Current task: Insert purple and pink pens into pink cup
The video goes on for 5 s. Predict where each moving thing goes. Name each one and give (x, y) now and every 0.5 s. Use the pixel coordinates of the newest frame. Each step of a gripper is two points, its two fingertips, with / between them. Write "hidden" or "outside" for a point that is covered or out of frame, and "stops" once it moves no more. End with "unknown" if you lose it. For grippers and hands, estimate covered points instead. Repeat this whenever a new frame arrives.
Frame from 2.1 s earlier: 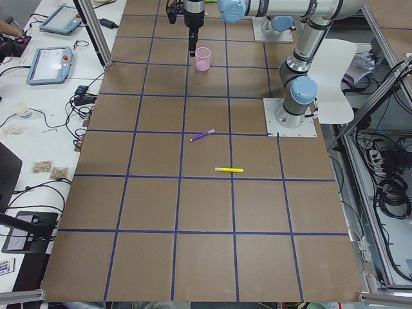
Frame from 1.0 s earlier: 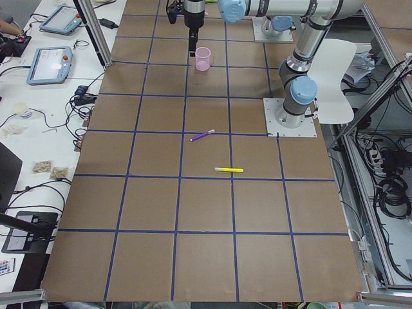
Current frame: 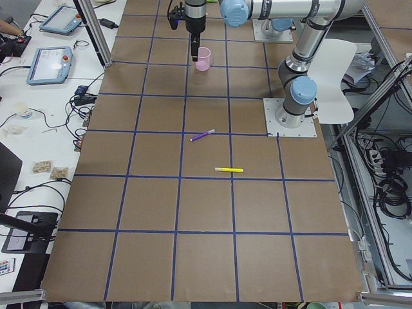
pink pen: (200, 11) (200, 11) (200, 11) (200, 11) (200, 11) (200, 11) (200, 11) (200, 11) (200, 11) (197, 12) (188, 5)
left gripper: (194, 62)/(195, 57) (198, 99)/(196, 93) (198, 123)/(195, 117) (196, 140)/(192, 133) (198, 143)/(193, 136) (198, 143)/(194, 137) (197, 142)/(195, 138) (196, 141)/(195, 138) (194, 139)/(193, 136) (193, 137)/(192, 134) (191, 135)/(191, 131)

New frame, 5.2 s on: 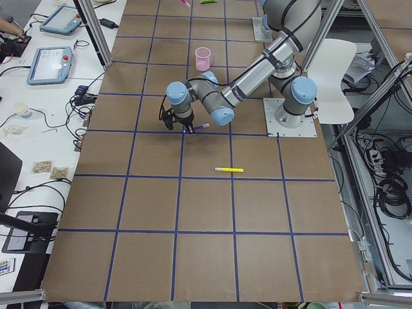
purple pen: (196, 128) (193, 116) (190, 105) (189, 96) (189, 92) (189, 89) (189, 83) (190, 66) (191, 49) (192, 36) (193, 38)
pink pen: (184, 1) (187, 13) (190, 26) (193, 35) (196, 41) (199, 50) (202, 57) stops
left gripper: (191, 133)/(190, 130) (188, 121)/(188, 118) (185, 109)/(185, 106) (184, 101)/(184, 98) (184, 95)/(184, 92) (184, 92)/(184, 89) (184, 86)/(184, 83) (185, 67)/(186, 64) (186, 49)/(187, 46) (188, 34)/(188, 31) (189, 36)/(190, 33)
right gripper: outside outside (183, 23)/(186, 21) (185, 27)/(187, 25) (188, 35)/(190, 32) (192, 40)/(196, 36) (195, 44)/(202, 40) outside outside outside outside

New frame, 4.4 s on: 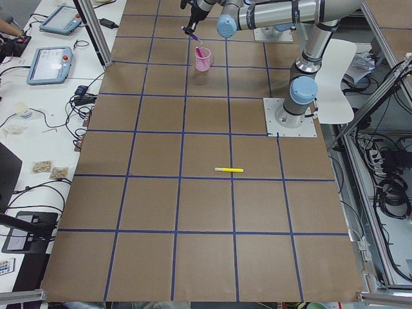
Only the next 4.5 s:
purple pen: (192, 35) (193, 38) (194, 40) (195, 43) (196, 45) (198, 49) (200, 54) stops
left gripper: (187, 33)/(188, 31) (189, 35)/(190, 33) (190, 37)/(191, 35) (191, 39)/(192, 37) (192, 42)/(192, 39) (191, 44)/(192, 39) (190, 45)/(192, 37) (187, 47)/(189, 38) (181, 50)/(182, 43) (178, 51)/(178, 46)

